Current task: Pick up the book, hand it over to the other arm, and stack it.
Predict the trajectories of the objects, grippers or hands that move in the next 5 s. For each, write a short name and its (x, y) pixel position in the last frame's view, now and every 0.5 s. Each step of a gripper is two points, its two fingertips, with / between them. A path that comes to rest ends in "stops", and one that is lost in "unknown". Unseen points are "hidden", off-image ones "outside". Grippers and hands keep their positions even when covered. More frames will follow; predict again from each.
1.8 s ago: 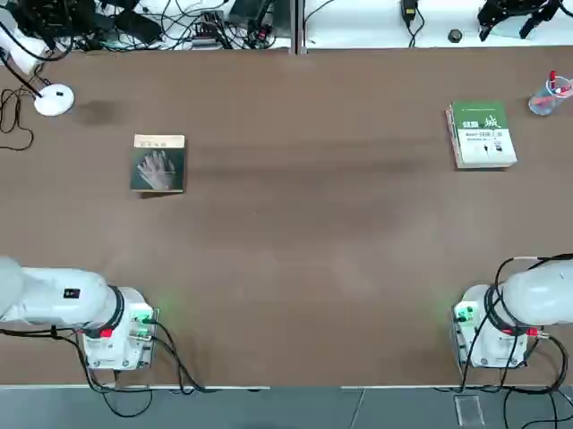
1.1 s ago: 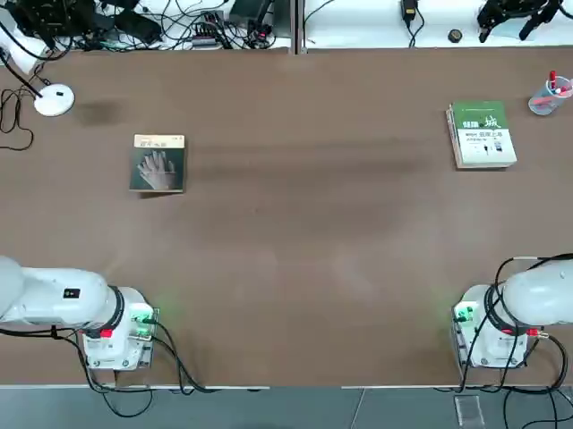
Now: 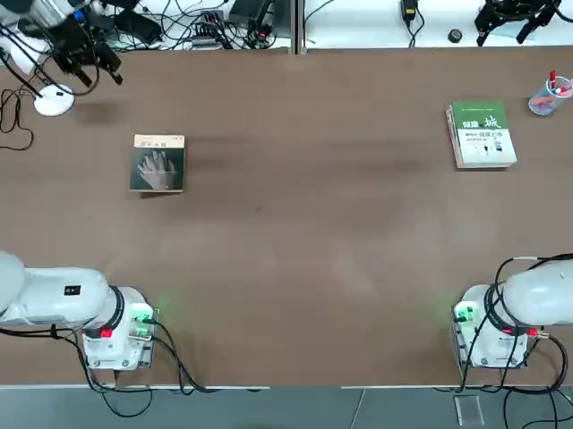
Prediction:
left gripper: (90, 86)/(120, 84) (103, 114)/(132, 113) (103, 130)/(128, 129) (104, 144)/(126, 144) (110, 152)/(129, 151) (113, 159)/(131, 157) (116, 164)/(132, 161) (120, 165)/(135, 161) (123, 166)/(137, 162) stops

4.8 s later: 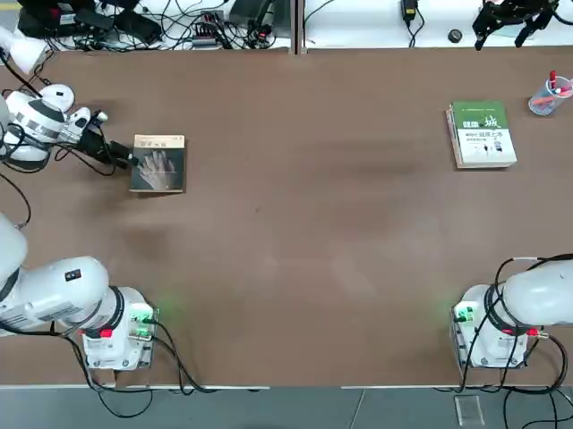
left gripper: (126, 167)/(140, 163) (128, 165)/(141, 161) (131, 163)/(142, 159) (133, 162)/(143, 158) (136, 161)/(144, 158) (138, 161)/(146, 157) (140, 161)/(146, 157) (142, 160)/(146, 157) stops

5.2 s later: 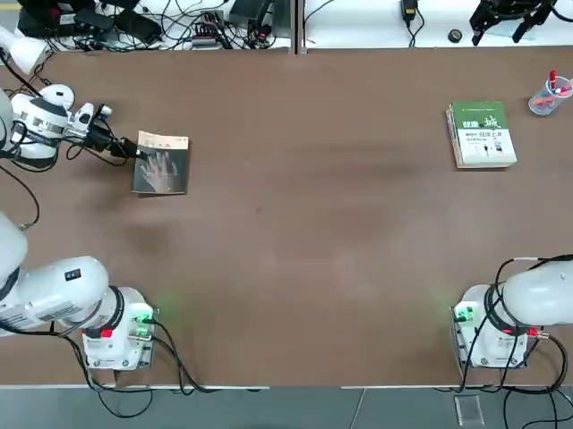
dark book with hand on cover: (161, 163) (162, 163) (164, 152) (169, 126) (184, 96) (213, 79) (253, 72) (298, 70) (330, 73) (355, 80) (372, 80)
left gripper: (146, 159)/(148, 157) (147, 158)/(149, 156) (148, 143)/(149, 141) (151, 112)/(153, 110) (166, 78)/(168, 76) (195, 59)/(196, 57) (235, 53)/(237, 52) (279, 53)/(281, 51) (310, 56)/(312, 55) (335, 64)/(336, 62) (350, 65)/(352, 63)
right gripper: (475, 46)/(516, 42) (475, 46)/(516, 42) (475, 46)/(516, 42) (475, 46)/(515, 42) (474, 47)/(514, 44) (473, 48)/(513, 46) (471, 50)/(510, 48) (465, 49)/(500, 55) (462, 47)/(489, 63) (454, 51)/(471, 75) (451, 59)/(459, 87)

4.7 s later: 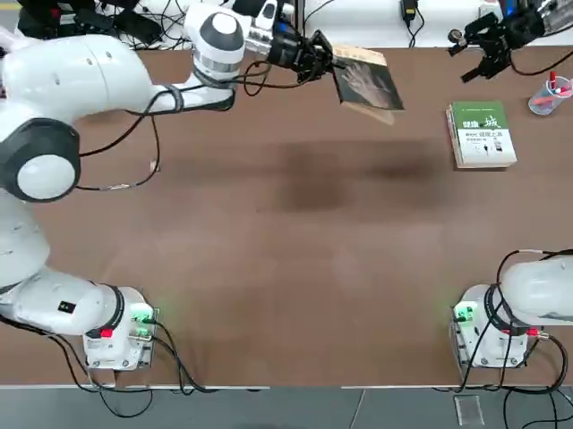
dark book with hand on cover: (366, 83) (376, 78) (385, 72) (397, 80) (406, 88) (406, 85) (408, 86) (411, 88) stops
left gripper: (345, 67)/(346, 65) (354, 63)/(356, 61) (364, 59)/(365, 57) (376, 67)/(378, 65) (387, 74)/(389, 72) (387, 72)/(388, 70) (389, 73)/(391, 71) (392, 75)/(394, 73) (395, 76)/(396, 74) stops
right gripper: (449, 54)/(463, 80) (453, 63)/(457, 92) (456, 72)/(451, 103) (450, 72)/(442, 105) (447, 77)/(440, 106) (447, 78)/(439, 107) (447, 80)/(441, 108) (447, 82)/(442, 109) (445, 83)/(443, 108) (437, 89)/(441, 105) (429, 96)/(436, 103)

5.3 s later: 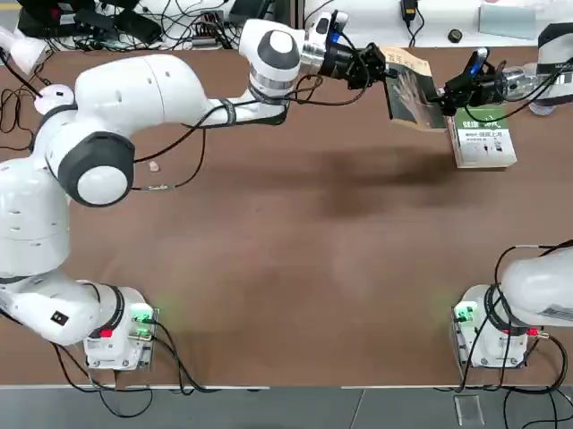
dark book with hand on cover: (412, 88) (415, 88) (424, 89) (442, 91) (467, 98) (483, 107) (495, 112) (505, 110) (513, 108) (511, 115) (512, 124)
left gripper: (397, 75)/(398, 73) (397, 76)/(399, 72) (388, 80)/(402, 62) (380, 78)/(401, 54) (363, 72)/(387, 54) (317, 70)/(341, 60) (246, 63)/(271, 61) (190, 63)/(218, 64) (138, 63)/(167, 65) (106, 63)/(138, 66) (89, 67)/(124, 72)
right gripper: (427, 100)/(432, 103) (431, 97)/(434, 99) (443, 91)/(446, 94) (461, 89)/(464, 92) (486, 94)/(489, 97) (502, 102)/(505, 105) (513, 105)/(515, 108) (522, 102)/(525, 105) (531, 100)/(534, 103) (528, 109)/(531, 112) (529, 119)/(532, 122)

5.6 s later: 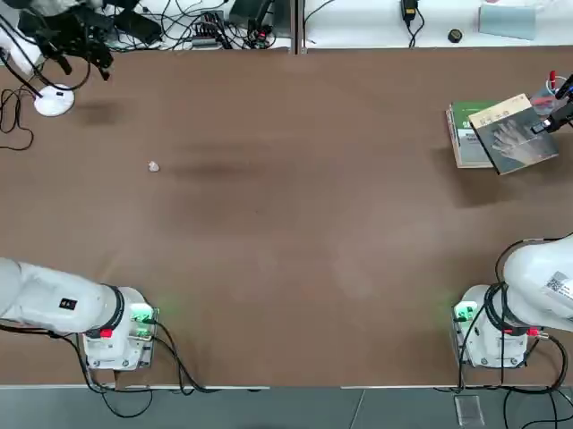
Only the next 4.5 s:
dark book with hand on cover: (513, 134) (512, 136) (509, 136) (508, 133) (506, 129) (503, 126) (498, 123) (492, 123) (488, 123) (486, 123)
left gripper: (69, 73)/(107, 79) (60, 67)/(99, 72) (62, 59)/(100, 65) (64, 58)/(102, 63) (72, 58)/(110, 63) stops
right gripper: (530, 131)/(533, 133) (528, 132)/(531, 135) (526, 133)/(528, 136) (524, 131)/(526, 133) (522, 127)/(525, 130) (519, 126)/(522, 128) (514, 124)/(516, 127) (508, 125)/(511, 127) (503, 125)/(506, 128) (502, 124)/(505, 127)

